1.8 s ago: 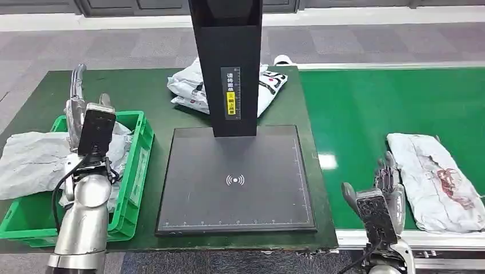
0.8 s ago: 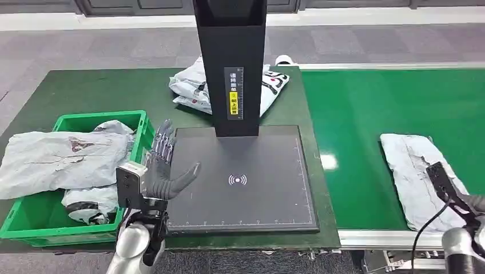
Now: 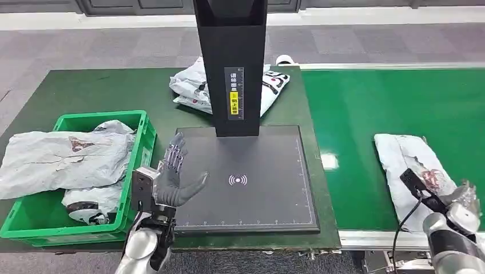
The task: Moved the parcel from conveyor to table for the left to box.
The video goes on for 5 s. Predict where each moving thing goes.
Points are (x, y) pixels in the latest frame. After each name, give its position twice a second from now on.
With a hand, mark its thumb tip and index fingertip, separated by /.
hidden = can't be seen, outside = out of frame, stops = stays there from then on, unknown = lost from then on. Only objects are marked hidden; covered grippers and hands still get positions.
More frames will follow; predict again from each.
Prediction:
white parcel with red print: (418, 182) (411, 182) (404, 162) (398, 143) (383, 123) (333, 103) (284, 118) (249, 148) (243, 165) (242, 177) (243, 184)
left robot hand: (206, 173)/(181, 132) (210, 170)/(185, 129) (207, 173)/(181, 133) (205, 175)/(178, 138) (202, 178)/(174, 141) (199, 180)/(168, 143) (200, 180)/(169, 144) (205, 180)/(175, 144) (209, 181)/(180, 145) (212, 184)/(182, 145) (226, 190)/(204, 145)
right robot hand: (440, 197)/(468, 182) (419, 201)/(437, 198) (411, 181)/(429, 177) (403, 161)/(420, 157) (388, 144)/(404, 138) (341, 140)/(357, 130) (291, 160)/(306, 147) (258, 181)/(266, 162) (255, 185)/(257, 160) (259, 192)/(274, 146) (289, 184)/(321, 120)

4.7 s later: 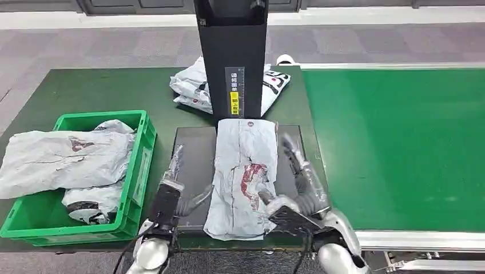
white parcel with red print: (242, 179) (243, 188) (242, 184) (241, 181) (239, 178) (191, 132) (127, 116) (71, 116) (49, 131) (59, 152) (58, 153)
left robot hand: (213, 185)/(182, 145) (234, 193)/(218, 145) (240, 193)/(231, 158) (245, 193)/(243, 171) (251, 193)/(255, 184) (207, 139)/(195, 123) (128, 108)/(106, 97) (58, 107)/(37, 96) (44, 119)/(27, 107) (87, 140)/(75, 127) (99, 148)/(95, 135)
right robot hand: (262, 194)/(286, 135) (308, 178)/(345, 110) (306, 178)/(341, 112) (304, 178)/(337, 113) (302, 179)/(333, 115) (323, 184)/(362, 125) (333, 193)/(373, 136) (333, 198)/(371, 142) (329, 203)/(365, 145) (324, 204)/(358, 144) (326, 202)/(359, 142)

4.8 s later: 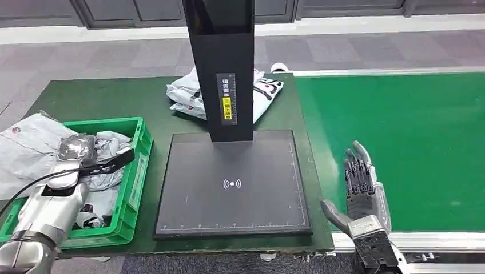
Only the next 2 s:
white parcel with red print: (52, 153) (67, 154) (85, 157) (108, 162) (121, 164)
left robot hand: (95, 149)/(88, 137) (107, 147)/(104, 131) (104, 137)/(96, 118) (79, 117)/(49, 95) (64, 105)/(21, 82)
right robot hand: (324, 202)/(356, 142) (331, 203)/(364, 143) (335, 202)/(369, 144) stops

